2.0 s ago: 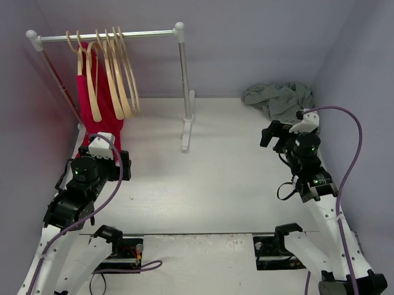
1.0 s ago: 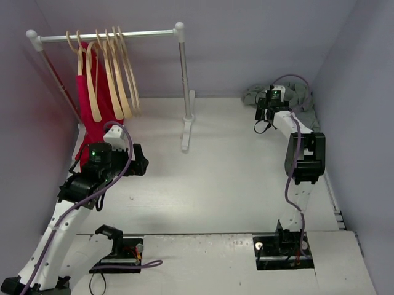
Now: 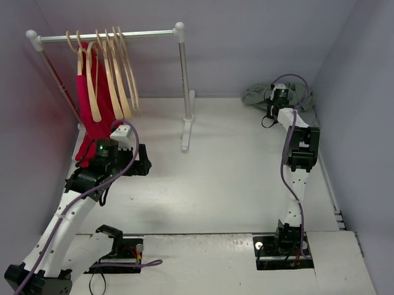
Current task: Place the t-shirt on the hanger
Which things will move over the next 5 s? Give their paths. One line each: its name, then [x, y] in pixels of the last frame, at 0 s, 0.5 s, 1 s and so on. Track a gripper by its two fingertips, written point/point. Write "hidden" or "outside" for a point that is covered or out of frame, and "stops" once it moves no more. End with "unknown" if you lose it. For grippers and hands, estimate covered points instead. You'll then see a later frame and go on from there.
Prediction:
grey t-shirt: [284, 104] [263, 103] [230, 133] [198, 165] [198, 173] [197, 180] stops
robot's left gripper: [128, 162]/[150, 164] [127, 158]/[150, 160] [123, 145]/[147, 148] [126, 148]/[149, 152] [140, 159]/[161, 161] [160, 156]/[178, 157] [158, 156]/[176, 158] [158, 157]/[176, 159] [178, 155]/[195, 158] [190, 161]/[201, 161] [195, 161]/[197, 161]
robot's right gripper: [270, 116]/[271, 116] [250, 90]/[251, 89] [215, 79]/[217, 78] [215, 107]/[216, 107] [221, 146]/[240, 145] [188, 173]/[205, 168] [183, 181]/[199, 177] [198, 186]/[200, 185] [206, 182]/[207, 181] [206, 183]/[207, 183] [202, 185]/[203, 184]

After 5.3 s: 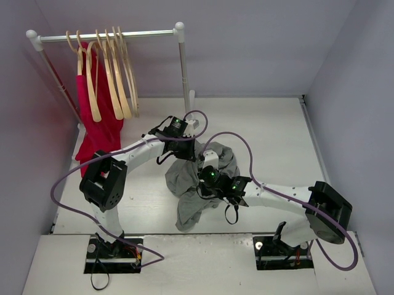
grey t-shirt: [199, 180] [199, 180] [198, 180] [198, 179] [199, 177] [198, 164] [195, 129] [192, 106] [192, 122] [198, 146] [204, 167]
robot's left gripper: [194, 160]/[196, 161] [190, 157]/[192, 157] [187, 156]/[188, 157] [186, 158]/[187, 158] [182, 157]/[184, 157] [166, 119]/[168, 119] [112, 67]/[115, 68] [125, 43]/[128, 44] [122, 57]/[126, 58] [163, 151]/[164, 152] [162, 139]/[164, 139]
robot's right gripper: [200, 185]/[202, 184] [195, 181]/[205, 178] [199, 175]/[208, 174] [201, 174]/[203, 174] [210, 166]/[212, 166] [230, 128]/[232, 127] [271, 59]/[274, 58] [265, 23]/[268, 22] [263, 44]/[265, 42] [244, 150]/[246, 149] [239, 136]/[240, 136]

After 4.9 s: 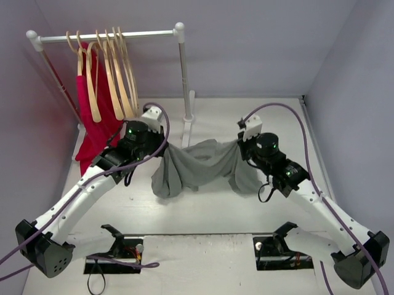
grey t-shirt: [206, 168] [199, 170] [199, 177] stops
beige hanger: [128, 74] [128, 74] [128, 74] [128, 74] [128, 74] [128, 74] [128, 74] [128, 74] [130, 74] [134, 73] [136, 71]
robot's left gripper: [166, 142]/[168, 143] [147, 177]/[157, 179] [134, 150]/[152, 150] [138, 71]/[158, 68] [131, 73]/[149, 70] [128, 74]/[146, 70] [131, 77]/[148, 74] [130, 82]/[142, 80] [133, 82]/[139, 81] [137, 82]/[139, 81] [137, 76]/[140, 75]
robot's right gripper: [238, 141]/[240, 140] [234, 167]/[238, 165] [225, 159]/[239, 153] [223, 150]/[237, 145] [227, 153]/[242, 149] stops

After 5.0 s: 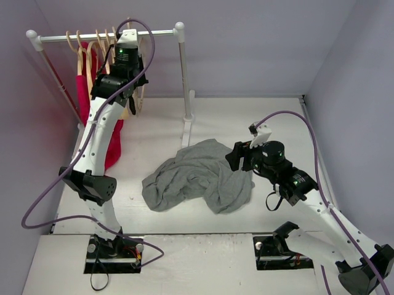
beige hanger: [136, 71] [134, 87] [148, 130] [161, 160] [163, 162] [160, 159] [160, 158] [163, 161] [173, 168] [180, 177] [178, 174]
robot's left gripper: [137, 76]/[140, 75] [129, 85]/[132, 85] [134, 138]/[137, 139] [148, 168]/[150, 169] [149, 167]/[151, 169] [145, 163]/[148, 164] [147, 163]/[149, 165] [149, 165]/[151, 167] [157, 173]/[158, 175] [161, 180]/[163, 182] [161, 178]/[162, 180]
robot's right gripper: [226, 156]/[242, 152] [226, 156]/[241, 152] [222, 168]/[235, 166] [225, 170]/[234, 171] [221, 141]/[233, 141] [217, 182]/[230, 183] [215, 185]/[225, 187] [218, 186]/[223, 187] [236, 173]/[238, 173] [239, 167]/[241, 168] [237, 163]/[239, 164]

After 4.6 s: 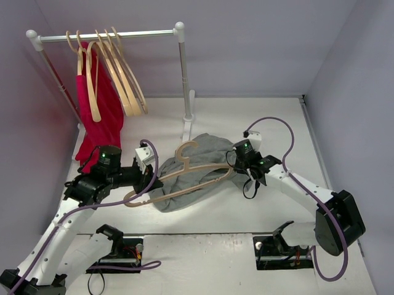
grey t-shirt: [199, 170] [199, 170] [199, 170] [199, 170] [199, 168] [203, 159] [205, 155] [209, 155] [211, 156] [214, 161] [217, 163]
beige hanger: [181, 178] [178, 173] [180, 176] [187, 172] [195, 163] [208, 142] [217, 132] [220, 132] [216, 138] [214, 146] [215, 148]
robot's left gripper: [162, 182]/[163, 184] [161, 176]/[162, 178] [163, 179]/[164, 181] [169, 176]/[170, 178] [176, 168]/[177, 170] [188, 146]/[189, 148] [199, 136]/[200, 137] [201, 139]/[203, 141] [192, 141]/[193, 143] [191, 149]/[192, 151] [193, 146]/[194, 148]
robot's right gripper: [239, 166]/[240, 166] [237, 163]/[239, 164] [237, 162]/[238, 162] [232, 153]/[233, 153] [229, 142]/[230, 141] [224, 120]/[225, 119] [221, 113]/[223, 112] [218, 113]/[233, 106] [230, 122]/[251, 107] [227, 136]/[242, 116] [222, 145]/[228, 133]

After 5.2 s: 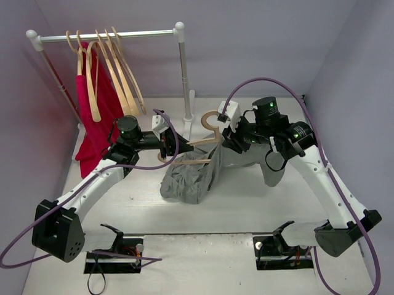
beige hanger: [216, 148] [219, 146] [220, 146] [221, 144] [221, 143] [223, 143] stops
robot's left gripper: [193, 145]/[193, 147] [192, 130]/[193, 137] [169, 93]/[180, 101] [189, 150]/[202, 152] [197, 153]/[210, 158] [200, 153]/[210, 156] [202, 158]/[214, 162] [199, 159]/[210, 162] [199, 155]/[209, 157] [196, 154]/[203, 155] [187, 148]/[189, 148]
robot's right gripper: [223, 144]/[225, 138] [223, 146]/[224, 143] [226, 146]/[227, 144] [227, 144]/[229, 142] [228, 144]/[229, 141] [228, 144]/[230, 141] [230, 144]/[231, 141] [229, 140]/[231, 138] [229, 139]/[230, 137] [229, 140]/[231, 137] [231, 143]/[233, 141]

